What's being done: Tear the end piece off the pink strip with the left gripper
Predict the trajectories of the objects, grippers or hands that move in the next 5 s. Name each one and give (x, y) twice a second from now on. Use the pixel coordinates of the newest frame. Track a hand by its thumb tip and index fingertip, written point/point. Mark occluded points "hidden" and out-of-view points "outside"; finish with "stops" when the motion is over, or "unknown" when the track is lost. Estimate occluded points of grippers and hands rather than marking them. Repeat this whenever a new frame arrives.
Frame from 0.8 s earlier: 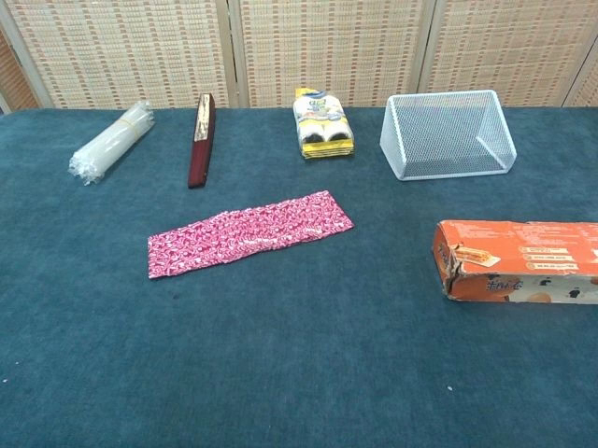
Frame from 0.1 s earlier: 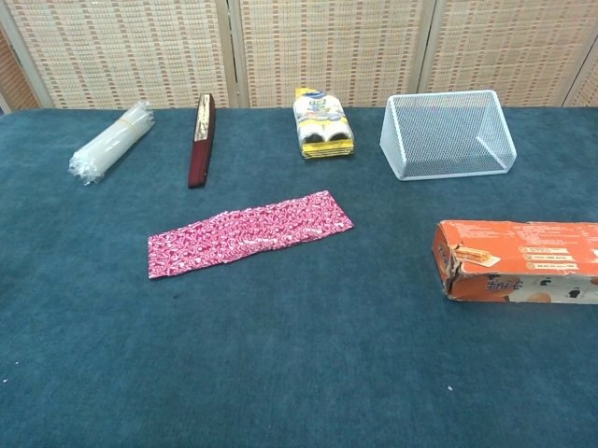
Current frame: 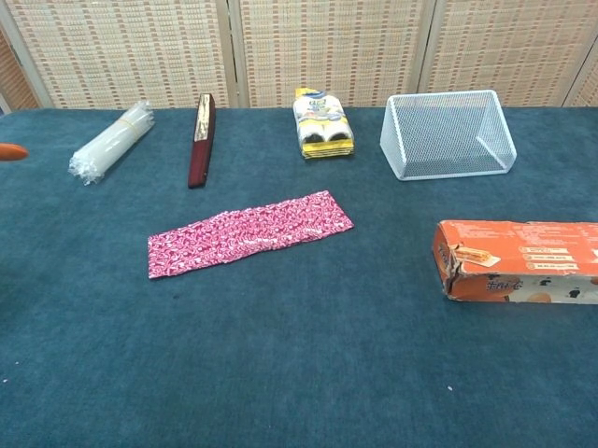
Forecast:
pink patterned card: (165, 254) (165, 254) (164, 254) (158, 253) (126, 254) (92, 257) (56, 264) (26, 271) stops
pink patterned card: (172, 252) (172, 252) (171, 251) (169, 250) (157, 248) (153, 248) (153, 248) (153, 248) (153, 248) (154, 248) (158, 246)
left robot hand: (0, 191)/(27, 153) (121, 233)/(176, 203) (128, 250)/(182, 230) (130, 263)/(184, 251) (99, 263)/(151, 252) (62, 263)/(115, 251) (36, 257)/(85, 251) (30, 246)/(74, 246) (84, 231)/(131, 226) (103, 238)/(144, 238) (105, 244)/(146, 245)

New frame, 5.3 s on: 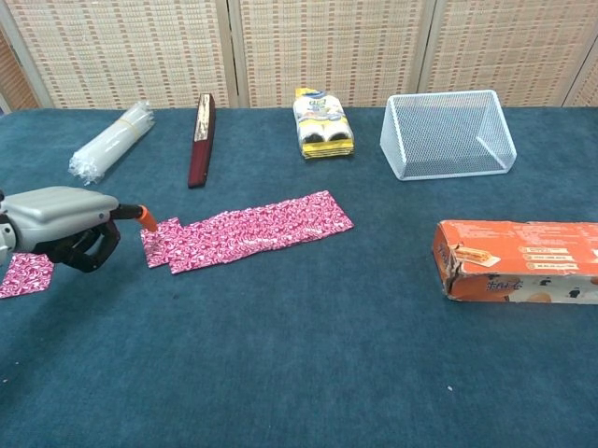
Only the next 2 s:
pink patterned card: (163, 243) (165, 240) (139, 238) (115, 236) (105, 235)
left robot hand: (109, 238)/(154, 231) (119, 249)/(166, 241) (96, 252)/(144, 243) (74, 245)/(122, 233) (67, 235)/(118, 218)

